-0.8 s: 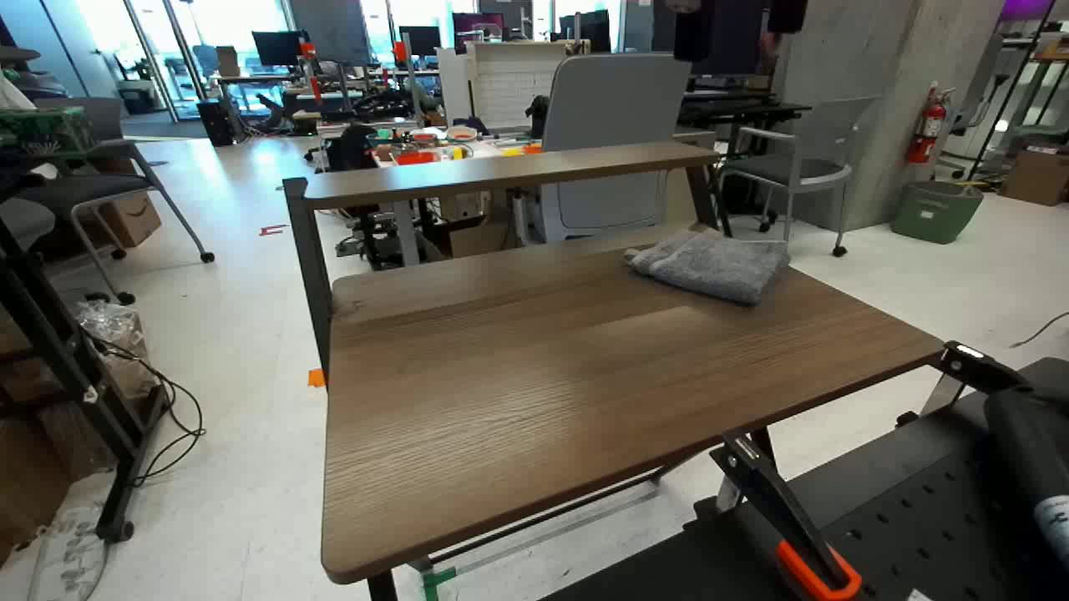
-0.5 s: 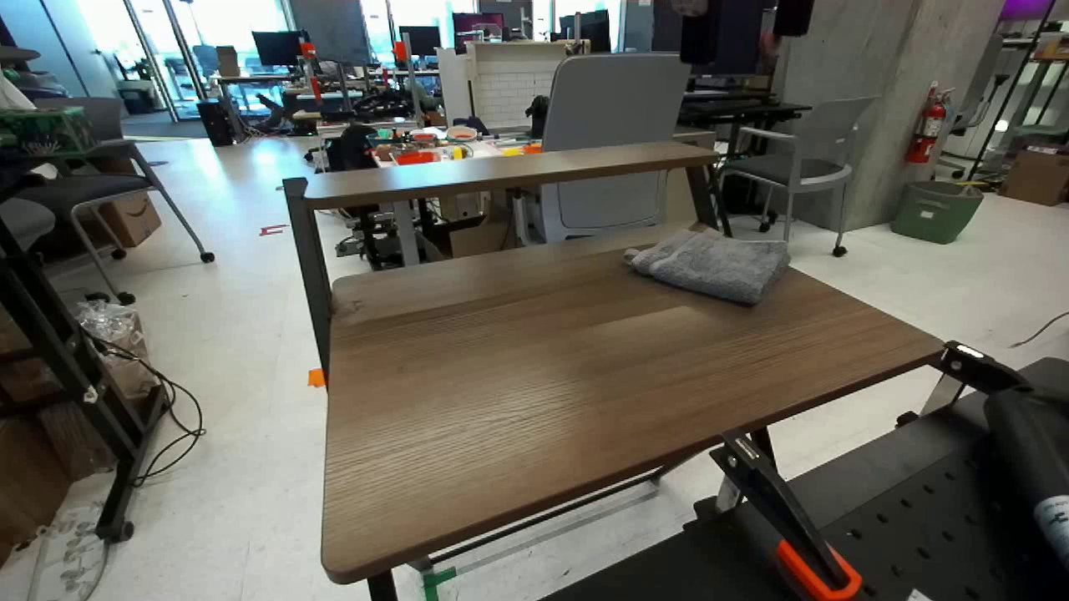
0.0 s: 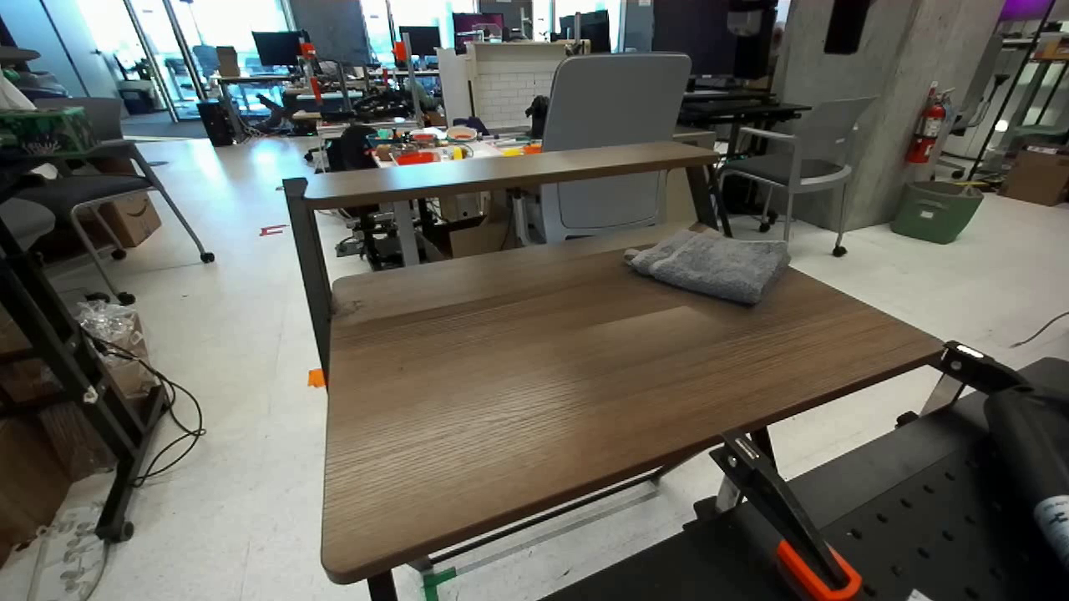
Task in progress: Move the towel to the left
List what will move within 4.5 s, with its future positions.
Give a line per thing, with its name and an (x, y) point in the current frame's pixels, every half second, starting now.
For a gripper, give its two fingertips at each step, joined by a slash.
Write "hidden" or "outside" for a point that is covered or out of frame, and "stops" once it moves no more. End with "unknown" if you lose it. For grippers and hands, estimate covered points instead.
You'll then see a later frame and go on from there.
gray folded towel: (708, 265) (708, 265) (708, 265) (708, 265) (708, 265) (707, 266) (690, 267) (637, 280) (586, 294) (536, 308)
gripper: (838, 54)/(751, 77) (886, 108)/(805, 122) (855, 153)/(780, 158) (804, 196)/(738, 199) (775, 226)/(713, 229) (749, 254)/(690, 257) (717, 269)/(660, 274) (666, 286)/(608, 295) (597, 314)/(537, 329) (567, 324)/(506, 345)

